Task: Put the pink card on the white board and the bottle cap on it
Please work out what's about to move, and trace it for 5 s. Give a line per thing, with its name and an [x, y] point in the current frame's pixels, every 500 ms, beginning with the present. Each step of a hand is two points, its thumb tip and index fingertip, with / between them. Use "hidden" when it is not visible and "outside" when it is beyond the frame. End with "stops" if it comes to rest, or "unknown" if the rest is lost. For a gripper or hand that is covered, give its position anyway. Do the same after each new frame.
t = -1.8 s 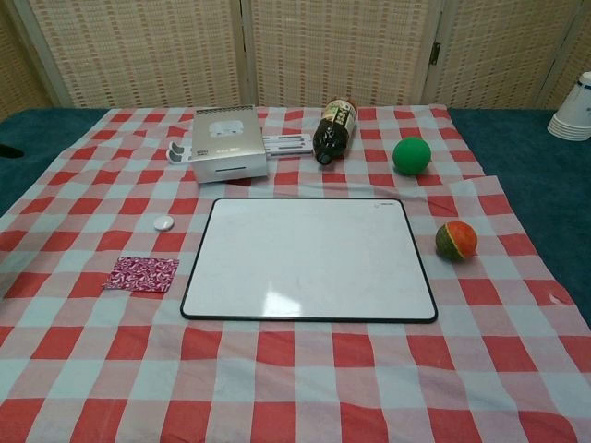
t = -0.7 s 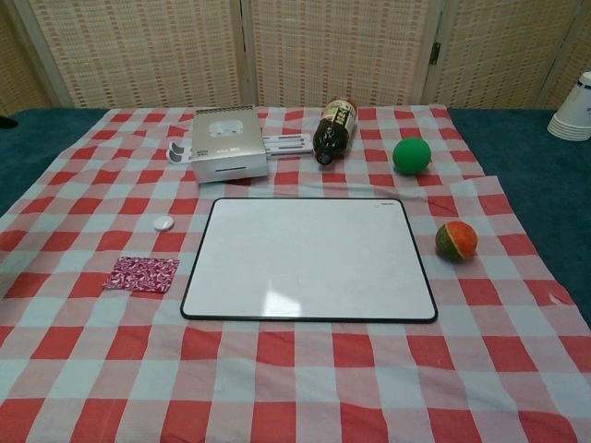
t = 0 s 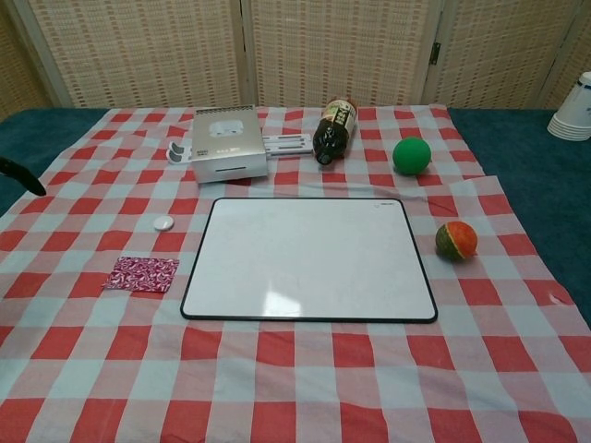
pink patterned card: [141, 275] [141, 275] [141, 275] [141, 275] [141, 275] [141, 275] [141, 275] [141, 275] [153, 262] [192, 237] [250, 239]
five-fingered robot hand: [0, 268]/[43, 194] [81, 291]/[115, 226] [102, 285]/[127, 231] [116, 291]/[139, 240] [128, 295]/[148, 248] [131, 295]/[151, 250] [132, 295]/[150, 253] [132, 291]/[147, 255] [144, 277]/[156, 244] [183, 251]/[194, 219] [242, 252]/[250, 222]

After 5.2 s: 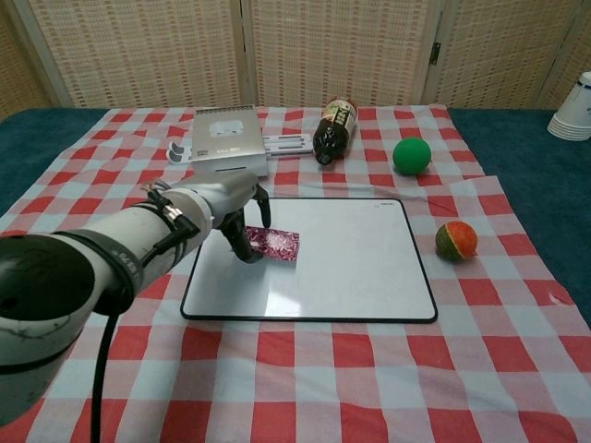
pink patterned card: [268, 243] [284, 244] [284, 249] stops
white round bottle cap: hidden hidden [163, 223] [163, 223] [163, 223] [164, 222] [176, 219] [227, 225] [279, 244] [291, 242] [294, 244]
five-fingered robot hand: [261, 256]/[267, 226] [278, 257]/[283, 227] [212, 229]/[219, 199] [173, 225]/[179, 202] [164, 230]/[168, 211] [166, 230]/[169, 214] [178, 228]/[180, 212] [228, 235]/[232, 217] [280, 255]/[284, 235] [292, 252]/[296, 233] [294, 247]/[300, 217]

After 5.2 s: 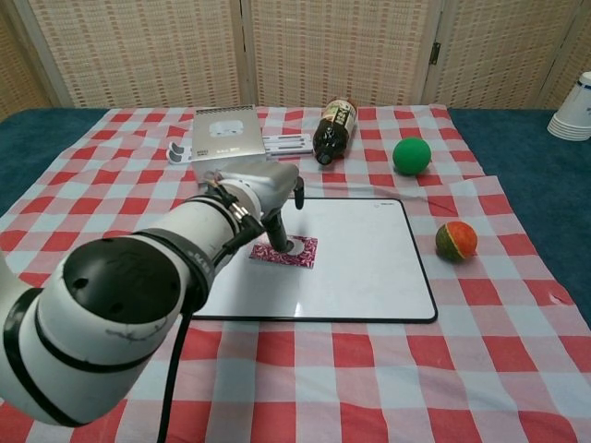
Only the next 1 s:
five-fingered robot hand: [292, 245]/[299, 208] [169, 188]/[193, 129] outside

